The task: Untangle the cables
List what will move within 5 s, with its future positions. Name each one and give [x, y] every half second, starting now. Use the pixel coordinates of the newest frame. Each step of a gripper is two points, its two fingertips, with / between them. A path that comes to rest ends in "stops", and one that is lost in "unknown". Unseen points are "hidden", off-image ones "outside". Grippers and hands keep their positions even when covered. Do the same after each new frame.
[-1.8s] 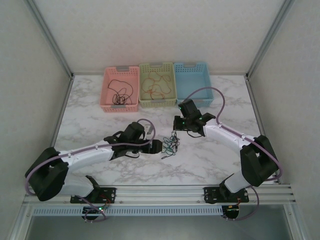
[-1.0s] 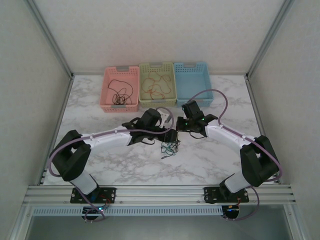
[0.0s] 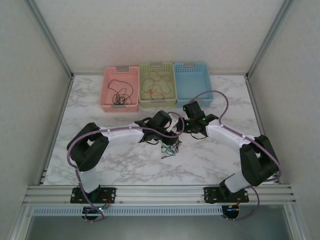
short teal cable: [169, 149] [165, 147] [154, 136] [149, 136] [142, 133] [141, 133] [140, 134] [142, 137] [149, 136] [159, 124] [136, 138]
long teal cable: [170, 149] [166, 146] [156, 136] [154, 137] [145, 132] [145, 131] [144, 131] [139, 130] [131, 127] [122, 123] [105, 125]
knotted black cable: [174, 145] [169, 139] [148, 125] [147, 126] [139, 128] [138, 126] [137, 125] [132, 124] [122, 122] [110, 117] [96, 119]
thin black cable: [175, 143] [169, 137] [145, 121] [145, 122] [135, 126] [134, 125] [133, 123] [128, 122] [118, 120] [105, 116] [92, 116]
thin black cable: [175, 143] [169, 137] [143, 119] [144, 121] [134, 125] [133, 124] [132, 122] [127, 121] [117, 119] [103, 116] [91, 115]
left gripper: [177, 140]/[175, 142] [166, 133]/[165, 135] [137, 117]/[137, 119] [140, 119]/[140, 121] [130, 123]/[130, 125] [129, 121]/[129, 123] [128, 120]/[128, 122] [123, 118]/[124, 120] [112, 116]/[113, 118] [97, 113]/[98, 115] [84, 113]/[85, 115]
right gripper: [178, 128]/[178, 133] [190, 125]/[189, 130] [200, 124]/[198, 129] [174, 122]/[173, 128] [162, 130]/[162, 136] [154, 133]/[154, 139] [146, 137]/[147, 142] [150, 142]/[151, 145] [167, 141]/[167, 143] [192, 132]/[191, 134] [208, 128]/[207, 130]

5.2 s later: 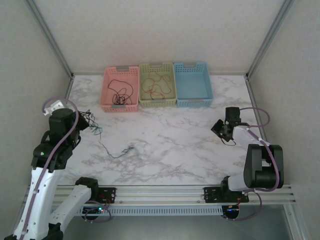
short teal cable: [118, 151] [97, 155] [116, 148] [172, 143] [170, 144] [169, 145] [170, 143] [175, 130] [190, 106] [201, 88] [201, 90]
long teal cable: [95, 128] [112, 129] [140, 121] [173, 134] [147, 153] [143, 157] [140, 155] [130, 148] [113, 148] [104, 148] [125, 144]
knotted black cable: [90, 121] [108, 120] [142, 108] [171, 120] [148, 141] [141, 145] [136, 144] [123, 141] [108, 138] [98, 136] [115, 137]
thin black cable: [87, 117] [106, 116] [143, 104] [169, 115] [147, 137] [139, 142] [134, 141] [120, 137] [105, 134] [97, 131] [119, 129]
thin black cable: [86, 116] [104, 115] [142, 103] [168, 114] [147, 136] [138, 140] [133, 139] [118, 136] [103, 133] [95, 130] [117, 127]
left gripper: [80, 113]/[81, 115] [99, 112]/[100, 114] [137, 99]/[138, 102] [164, 109]/[164, 111] [143, 130]/[143, 132] [134, 134]/[134, 136] [128, 133]/[128, 135] [113, 131]/[114, 133] [97, 129]/[98, 131] [89, 126]/[89, 128] [111, 122]/[112, 124]
right gripper: [213, 128]/[211, 130] [196, 122]/[195, 127] [187, 120]/[186, 125] [198, 121]/[197, 126] [185, 127]/[184, 132] [173, 127]/[174, 132] [177, 130]/[179, 132] [187, 119]/[188, 120] [196, 97]/[198, 98] [201, 83]/[202, 85] [188, 104]/[188, 108]

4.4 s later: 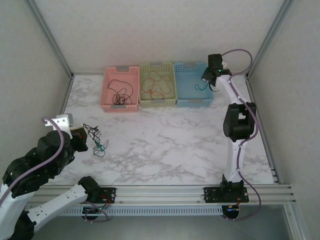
short teal cable: [201, 87] [201, 90] [201, 93] stops
long teal cable: [100, 149] [121, 144] [142, 140] [155, 139] [151, 139] [149, 139] [149, 139] [149, 139] [149, 139] [154, 136] [166, 130]
knotted black cable: [95, 136] [111, 137] [128, 138] [137, 139] [135, 140] [134, 140] [134, 140] [134, 140] [135, 141] [138, 139] [142, 134]
thin black cable: [93, 132] [114, 129] [136, 126] [148, 128] [142, 132] [142, 132] [142, 132] [142, 132] [142, 132] [140, 129] [133, 124]
thin black cable: [90, 130] [113, 127] [135, 124] [147, 126] [141, 131] [140, 131] [140, 131] [140, 131] [140, 131] [137, 128] [126, 122]
left gripper: [84, 127]/[85, 129] [107, 123]/[107, 125] [130, 118]/[130, 120] [143, 121]/[143, 123] [137, 129]/[136, 130] [136, 129]/[135, 131] [136, 130]/[135, 131] [136, 130]/[135, 131] [136, 130]/[135, 131] [131, 126]/[131, 128] [117, 121]/[117, 123]
right gripper: [203, 79]/[205, 80] [190, 100]/[191, 104] [177, 121]/[177, 127] [166, 136]/[166, 142] [159, 137]/[159, 143] [154, 135]/[154, 141] [152, 134]/[153, 140] [151, 134]/[152, 140] [153, 137]/[154, 141] [161, 137]/[162, 139] [180, 134]/[180, 136]

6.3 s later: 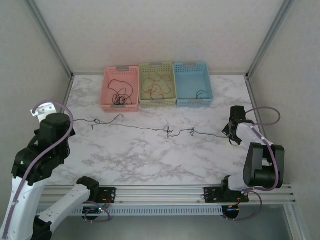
long teal cable: [201, 133] [201, 130] [201, 127] [201, 124] [201, 124] [201, 124] [202, 123] [201, 97] [194, 86] [189, 84] [189, 84]
knotted black cable: [147, 129] [157, 128] [166, 127] [176, 127] [174, 129] [160, 132] [138, 136] [134, 137] [134, 136] [135, 135] [139, 132]
thin black cable: [102, 121] [121, 133] [139, 146] [157, 158] stops
thin black cable: [89, 121] [106, 132] [124, 142] [142, 152] stops
left gripper: [73, 121]/[74, 122] [109, 126]/[108, 128] [145, 131]/[142, 134] [182, 136]/[177, 140] [181, 136]/[175, 140] [167, 136]/[161, 139] [145, 137]/[139, 137] [141, 137]/[135, 137] [142, 136]/[136, 136] [144, 135]/[138, 135] [146, 133]/[141, 136]
right gripper: [225, 134]/[226, 136] [222, 130]/[223, 133] [220, 127]/[220, 129] [217, 124]/[217, 125] [217, 124]/[216, 126] [218, 124]/[217, 126] [220, 123]/[220, 125] [223, 100]/[222, 102] [210, 85]/[211, 88] [193, 81]/[195, 85] [178, 91]/[179, 94]

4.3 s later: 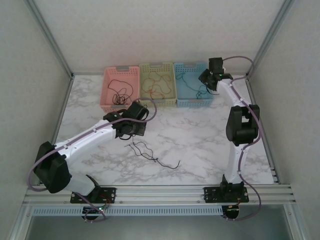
knotted black cable: [134, 136] [137, 133] [141, 130] [144, 127] [159, 128] [172, 129] [176, 129] [177, 123] [171, 110] [164, 97] [138, 93]
thin black cable: [157, 158] [157, 158] [157, 158] [157, 158] [157, 158] [157, 158] [157, 158] [154, 156] [140, 146] [126, 136] [126, 133]
thin black cable: [142, 152] [142, 152] [142, 152] [142, 152] [142, 152] [142, 152] [142, 152] [139, 151] [129, 146] [119, 141] [117, 140]
left gripper: [142, 136]/[137, 135] [145, 134]/[140, 136] [148, 132]/[143, 136] [150, 131]/[146, 137] [152, 135]/[149, 142] [155, 137]/[153, 145] [163, 132]/[160, 138] [148, 131]/[147, 133] [135, 131]/[134, 133] [122, 132]/[121, 134] [119, 130]/[118, 132]
right gripper: [199, 77]/[202, 82] [184, 87]/[186, 91] [168, 96]/[169, 99] [153, 106]/[153, 107] [174, 107]/[174, 109] [192, 109]/[192, 111] [198, 112]/[198, 114] [205, 109]/[204, 111] [193, 94]/[192, 97] [181, 80]/[181, 82] [144, 73]/[144, 75]

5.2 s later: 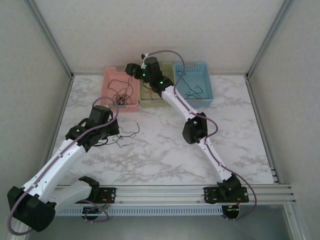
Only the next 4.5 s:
thin black cable: [127, 133] [130, 140] [134, 130] [135, 129] [131, 135] [131, 135] [130, 136] [130, 136] [137, 133] [173, 122]
thin black cable: [117, 140] [118, 143] [124, 137] [118, 138] [122, 144] [122, 145] [122, 146] [122, 146] [116, 145] [89, 133]
left gripper: [119, 129]/[118, 131] [119, 116]/[119, 118] [121, 109]/[122, 110] [124, 110]/[125, 113] [124, 111]/[125, 113] [123, 112]/[124, 114] [123, 112]/[124, 114] [123, 113]/[124, 115] [116, 113]/[116, 115] [77, 112]/[79, 114]
right gripper: [126, 71]/[127, 73] [136, 77]/[137, 83] [152, 118]/[154, 125] [146, 131]/[142, 142] [142, 130]/[138, 140] [138, 124]/[136, 133] [135, 122]/[135, 128] [134, 123]/[135, 127] [145, 123]/[145, 125] [189, 116]/[189, 118]

